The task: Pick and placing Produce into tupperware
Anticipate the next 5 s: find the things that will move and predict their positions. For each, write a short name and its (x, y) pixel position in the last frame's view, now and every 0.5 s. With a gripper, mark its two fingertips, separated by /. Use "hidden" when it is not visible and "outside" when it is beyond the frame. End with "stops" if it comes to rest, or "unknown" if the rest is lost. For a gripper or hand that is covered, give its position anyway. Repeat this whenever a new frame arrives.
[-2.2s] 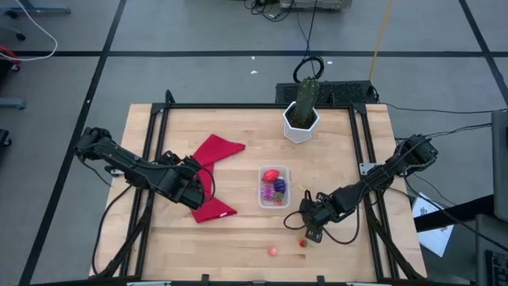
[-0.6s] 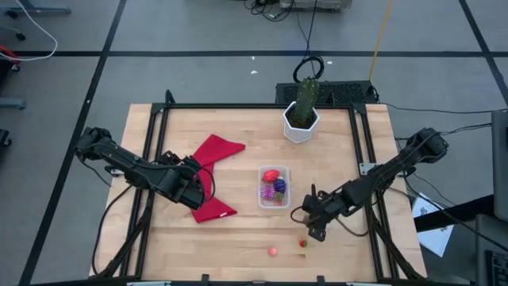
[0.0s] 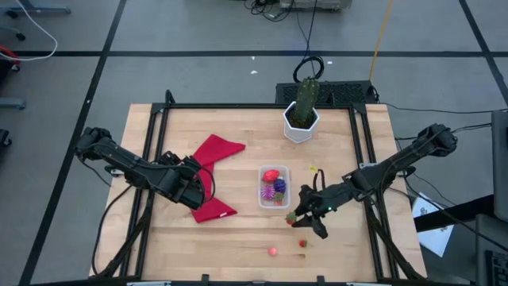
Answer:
large toy strawberry: (291, 218) (280, 215) hidden hidden hidden hidden hidden hidden hidden hidden hidden
robot's right gripper: (293, 226)/(291, 219) (282, 222)/(280, 215) (268, 205)/(269, 198) (272, 202)/(272, 195) (272, 204)/(273, 197) stops

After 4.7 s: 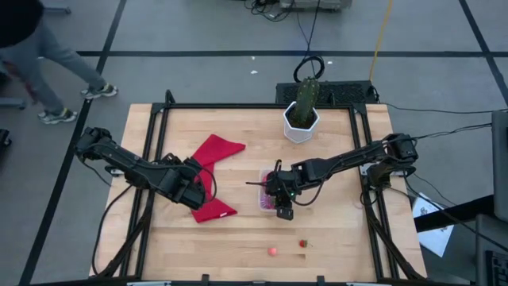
robot's right gripper: (274, 208)/(275, 201) (275, 206)/(275, 199) (276, 206)/(276, 199) (275, 206)/(276, 199) (271, 206)/(272, 199) (274, 208)/(273, 196) (277, 217)/(275, 204) (306, 242)/(305, 227) (305, 246)/(305, 232) stops

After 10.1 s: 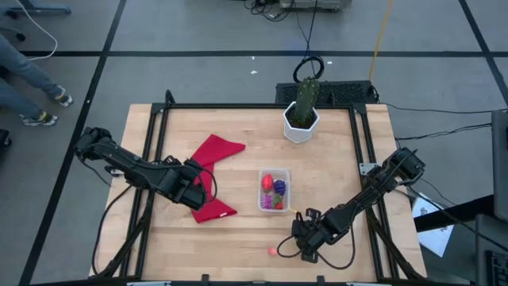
robot's right gripper: (301, 243)/(301, 237) (302, 245)/(303, 235) (302, 244)/(303, 236) (301, 243)/(302, 237) (301, 243)/(301, 236) (299, 261)/(297, 254) (304, 261)/(302, 253) (308, 250)/(306, 243) (305, 250)/(303, 243) stops

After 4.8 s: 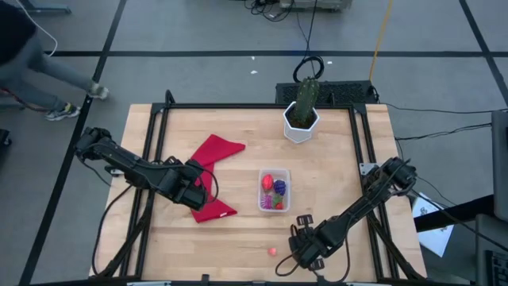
robot's right gripper: (302, 249)/(301, 241) (302, 249)/(300, 241) (302, 249)/(301, 241) (302, 248)/(301, 242) (301, 244)/(300, 238) (300, 243)/(299, 237) (299, 243)/(299, 237) (298, 244)/(297, 237) (296, 235)/(295, 228) (279, 210)/(278, 204) (273, 194)/(273, 189)

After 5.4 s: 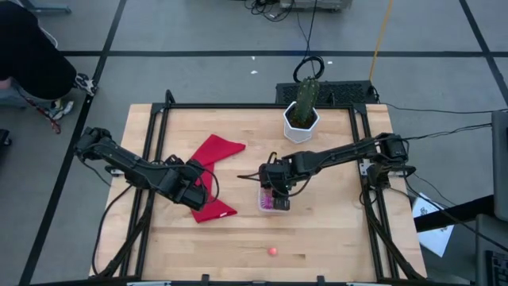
robot's right gripper: (274, 195)/(274, 190) (273, 196)/(273, 190) (272, 196)/(272, 190) (273, 197)/(273, 189) (273, 203)/(273, 193) (288, 249)/(285, 238) (279, 264)/(276, 253) (274, 252)/(274, 241) (272, 253)/(271, 242) (268, 251)/(267, 241) (268, 252)/(266, 241)

